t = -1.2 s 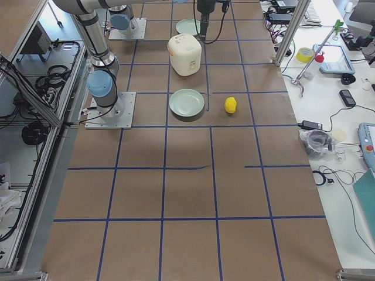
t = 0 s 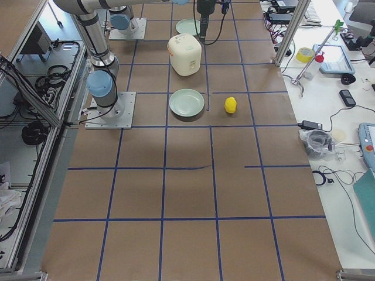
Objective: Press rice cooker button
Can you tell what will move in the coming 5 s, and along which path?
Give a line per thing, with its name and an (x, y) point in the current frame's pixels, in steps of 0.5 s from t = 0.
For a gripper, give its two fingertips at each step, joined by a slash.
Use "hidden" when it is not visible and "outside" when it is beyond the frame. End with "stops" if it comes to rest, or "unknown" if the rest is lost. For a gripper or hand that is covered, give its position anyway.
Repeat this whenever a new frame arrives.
black robot gripper: (203, 43)/(203, 42) (203, 43)/(203, 42) (203, 44)/(203, 43) (203, 44)/(203, 43) (201, 41)/(201, 40) (197, 38)/(197, 37) (191, 41)/(191, 39) (190, 45)/(190, 44) stops

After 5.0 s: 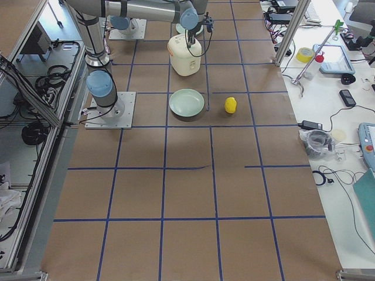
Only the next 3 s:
cream rice cooker: (185, 54) (185, 52) (184, 46) (183, 43) stops
black robot gripper: (189, 48)/(189, 47) (197, 36)/(197, 35) (204, 35)/(204, 33) (207, 38)/(207, 37) (207, 44)/(207, 43) (207, 51)/(207, 50) (207, 51)/(207, 50)

